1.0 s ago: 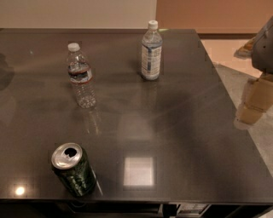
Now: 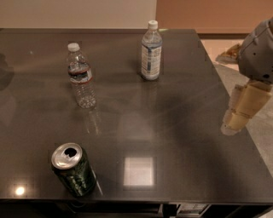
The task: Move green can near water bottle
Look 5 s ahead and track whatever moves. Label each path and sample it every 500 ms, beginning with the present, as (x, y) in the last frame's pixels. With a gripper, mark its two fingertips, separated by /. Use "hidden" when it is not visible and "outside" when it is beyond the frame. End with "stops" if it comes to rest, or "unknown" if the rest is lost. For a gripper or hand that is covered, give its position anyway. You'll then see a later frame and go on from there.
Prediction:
green can: (74, 170) (74, 170) (74, 170) (74, 170) (74, 170) (74, 170) (74, 170) (74, 170) (74, 170) (73, 169) (78, 158)
robot gripper: (227, 132)/(216, 60) (211, 141)/(197, 68) (194, 150)/(177, 76) (177, 159)/(158, 84) (156, 168)/(138, 91) (135, 180)/(118, 100) (110, 196)/(95, 112) (91, 205)/(80, 119) (77, 214)/(67, 123) (63, 197)/(59, 141) (65, 174)/(63, 138)

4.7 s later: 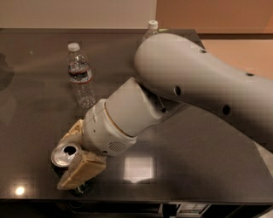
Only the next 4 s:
green can: (73, 169) (81, 153) (87, 133) (93, 109) (97, 98) (100, 94) (102, 94) stops
robot gripper: (60, 187)/(57, 148) (67, 167)/(66, 132) (74, 142)/(76, 111) (80, 115)/(84, 88) (85, 101)/(90, 77) (87, 96)/(93, 74) (89, 96)/(96, 75) (91, 100)/(99, 73) (92, 112)/(104, 65)

